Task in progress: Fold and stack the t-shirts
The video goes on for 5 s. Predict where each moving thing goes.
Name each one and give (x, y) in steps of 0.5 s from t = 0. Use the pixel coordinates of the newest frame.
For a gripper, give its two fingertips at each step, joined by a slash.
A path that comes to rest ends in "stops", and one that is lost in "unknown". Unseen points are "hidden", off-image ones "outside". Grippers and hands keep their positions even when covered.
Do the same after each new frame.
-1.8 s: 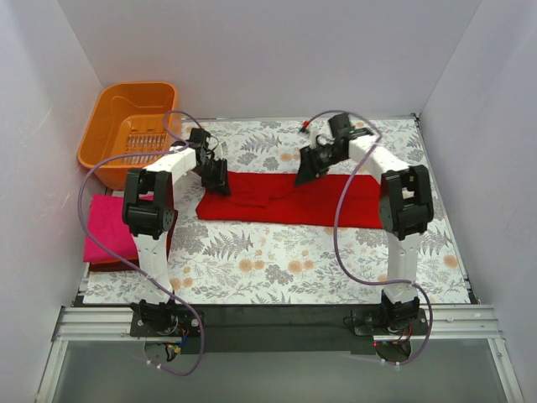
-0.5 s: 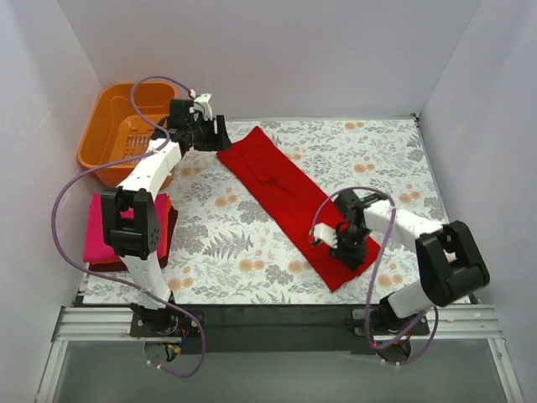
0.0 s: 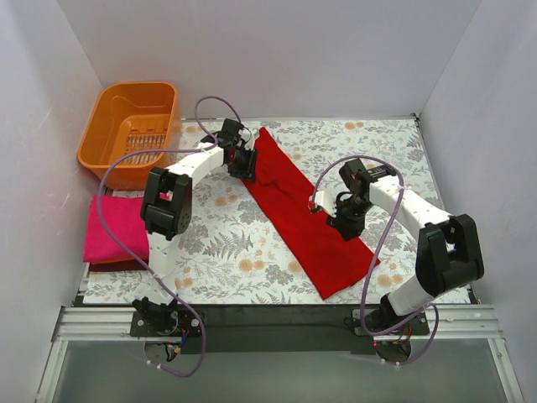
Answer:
red t-shirt: (309, 217) (304, 207) (290, 211) (285, 216) (283, 217) (281, 209) (288, 194) stops
robot's left gripper: (248, 179)/(254, 180) (254, 156)/(258, 157) (248, 148)/(258, 150) (249, 169)/(257, 170) (255, 182)/(260, 182) (258, 174)/(262, 174) (256, 165)/(260, 165) (245, 148)/(262, 150) (250, 144)/(264, 168) (265, 255)/(265, 273) (269, 257)/(269, 271)
robot's right gripper: (344, 240)/(345, 236) (342, 249)/(341, 246) (320, 271)/(319, 268) (294, 253)/(294, 246) (298, 193)/(299, 191) (301, 183)/(303, 182) (302, 172)/(305, 170) (297, 152)/(311, 137) (308, 161)/(318, 132) (319, 272)/(316, 256) (317, 271)/(314, 259)

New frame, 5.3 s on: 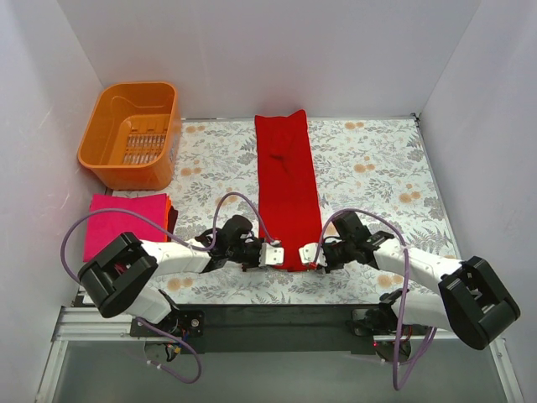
red t-shirt: (288, 194) (286, 197) (283, 192) (283, 182) (283, 178) (281, 177) stops
robot's left gripper: (271, 261)/(271, 263) (271, 280)/(271, 282) (267, 231)/(267, 233) (263, 189)/(264, 191) (263, 179)/(263, 181) (260, 174)/(262, 179) (246, 159)/(252, 169) (259, 204)/(262, 215) (257, 219)/(258, 228) (257, 219)/(258, 228) (257, 222)/(257, 223)
robot's right gripper: (314, 264)/(313, 263) (311, 277)/(311, 277) (306, 236)/(306, 236) (302, 197)/(302, 197) (299, 184)/(299, 184) (299, 182)/(298, 176) (305, 164)/(306, 156) (298, 213)/(298, 209) (303, 228)/(303, 223) (302, 229)/(301, 223) (303, 223)/(303, 223)

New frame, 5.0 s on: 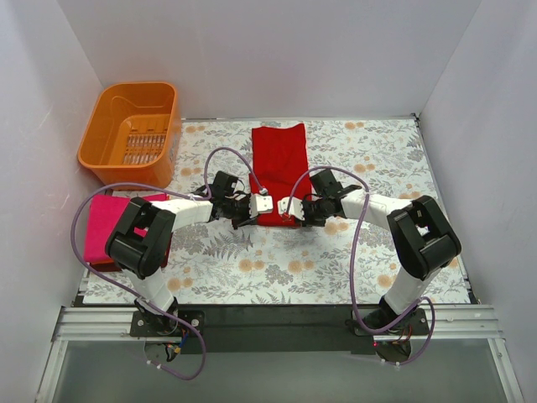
red t-shirt: (279, 175) (278, 169) (278, 178) (278, 217) (278, 233) (278, 226) (278, 221) (278, 216) (279, 211) stops
robot's left gripper: (257, 222)/(257, 224) (254, 204)/(254, 205) (252, 205)/(252, 206) (246, 235)/(246, 237) (249, 214)/(249, 216) (250, 194)/(250, 196) (253, 185)/(253, 186) (255, 184)/(255, 186) (250, 177)/(252, 182) (250, 166)/(257, 169) (260, 231)/(265, 226)
robot's right gripper: (303, 223)/(303, 223) (301, 206)/(301, 206) (302, 210)/(302, 210) (304, 242)/(304, 242) (306, 224)/(306, 224) (304, 203)/(304, 203) (304, 199)/(304, 199) (304, 192)/(304, 192) (304, 183)/(304, 177) (300, 181)/(304, 172) (288, 235)/(293, 235)

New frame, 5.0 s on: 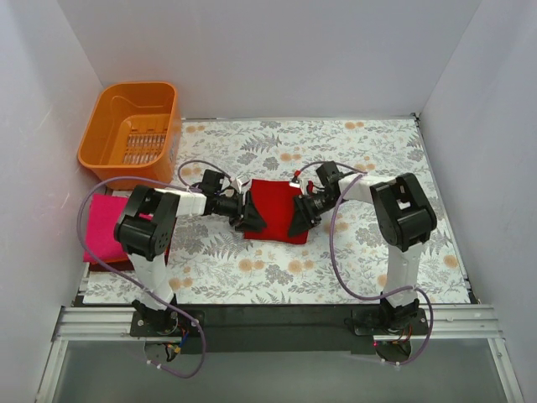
red t-shirt: (277, 211) (279, 210) (278, 211) (278, 211) (278, 211) (278, 210) (280, 208) (280, 214) (277, 219) (276, 224) (247, 225)
robot's left gripper: (261, 230)/(267, 226) (260, 215)/(264, 211) (257, 186)/(261, 182) (249, 178)/(255, 174) (208, 174)/(220, 169) (200, 206)/(213, 200) (205, 219)/(219, 211) (228, 228)/(240, 211) (251, 234)/(262, 215) (262, 234)/(263, 232) (235, 224)/(236, 223)
robot's right gripper: (287, 234)/(292, 233) (301, 220)/(304, 220) (292, 185)/(295, 184) (296, 179)/(299, 177) (260, 209)/(264, 199) (249, 242)/(252, 229) (254, 232)/(254, 232) (255, 234)/(255, 234) (251, 238)/(251, 238) (253, 243)/(253, 243) (262, 242)/(264, 219)

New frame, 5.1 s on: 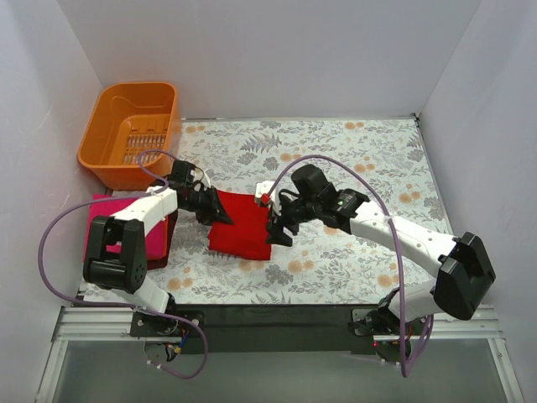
red t-shirt: (242, 225) (203, 212) (180, 212) (164, 201) (150, 214) (139, 221) (131, 220) stops
robot's left gripper: (232, 224)/(233, 223) (202, 207)/(204, 207) (180, 208)/(182, 208) (160, 199)/(163, 200) (138, 214)/(140, 215) (115, 223)/(117, 224) (97, 216)/(111, 221) (87, 195)/(102, 200) (124, 253)/(135, 256) (112, 190)/(137, 204) (209, 157)/(230, 168)
robot's right gripper: (264, 241)/(266, 218) (284, 244)/(286, 221) (286, 245)/(288, 222) (287, 244)/(290, 221) (289, 246)/(292, 223) (289, 246)/(292, 223) (289, 248)/(293, 225) (292, 245)/(296, 222) (295, 247)/(299, 224) (299, 240)/(306, 213) (320, 203)/(339, 186)

